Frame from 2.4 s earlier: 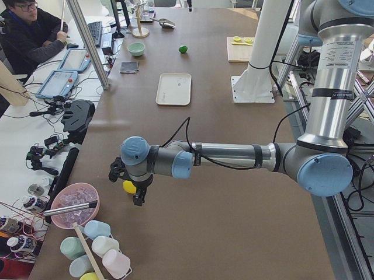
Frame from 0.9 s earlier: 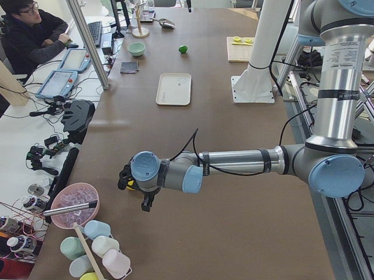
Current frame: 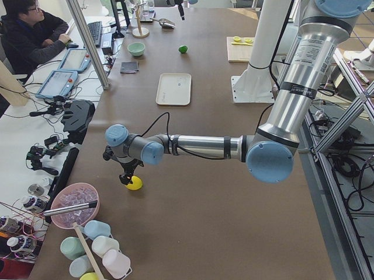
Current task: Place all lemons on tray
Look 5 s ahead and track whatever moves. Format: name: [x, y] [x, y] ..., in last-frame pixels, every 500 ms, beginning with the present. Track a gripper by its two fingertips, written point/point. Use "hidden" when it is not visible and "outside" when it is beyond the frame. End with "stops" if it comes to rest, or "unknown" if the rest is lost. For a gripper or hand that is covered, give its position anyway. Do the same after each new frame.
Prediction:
yellow lemon: [134, 183] [134, 183] [134, 183] [134, 183] [134, 183] [135, 182] [136, 169] [137, 157] [138, 149] hidden hidden
robot's left gripper: [132, 183]/[142, 167] [130, 189]/[141, 174] [127, 189]/[137, 174] [126, 190]/[136, 175] [127, 189]/[137, 174] [130, 192]/[139, 177] [133, 187]/[140, 175] [135, 174]/[138, 163] [146, 142]/[147, 131] [164, 113]/[162, 103] [175, 95]/[172, 86]

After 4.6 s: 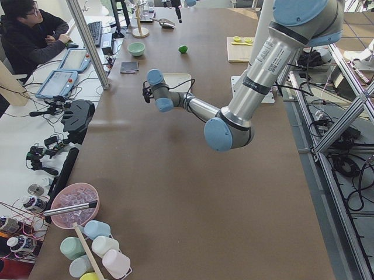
green lemon: [183, 50] [183, 50] [183, 50] [183, 50] [183, 50] [183, 50] [183, 50] [182, 51] [180, 52] [175, 60] [173, 71]
robot's left gripper: [167, 107]/[165, 98] [176, 95]/[172, 84] [172, 98]/[168, 86] [154, 120]/[152, 106] [144, 147]/[146, 132] [142, 156]/[145, 141] stops
robot's right gripper: [179, 22]/[177, 19] [179, 23]/[177, 20] [176, 24]/[175, 21] [177, 31]/[177, 27] [181, 42]/[180, 36] [182, 47]/[179, 42] [184, 49]/[181, 45] [184, 51]/[182, 48] [181, 53]/[180, 50] [176, 62]/[176, 59] [172, 73]/[173, 69]

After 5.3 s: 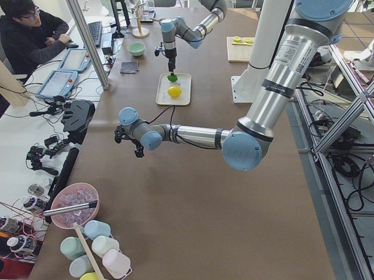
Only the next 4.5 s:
robot's left gripper: [142, 156]/[144, 141] [142, 155]/[144, 141] [138, 156]/[140, 141] [128, 167]/[132, 150] [127, 187]/[133, 168] [144, 199]/[149, 179] [148, 209]/[152, 188] [150, 220]/[153, 198] [146, 215]/[150, 193] [147, 215]/[150, 194]
robot's right gripper: [171, 75]/[172, 69] [171, 75]/[172, 68] [168, 65]/[170, 59] [166, 42]/[167, 37] [173, 24]/[172, 20] [184, 15]/[182, 11] [189, 6]/[188, 2] stops

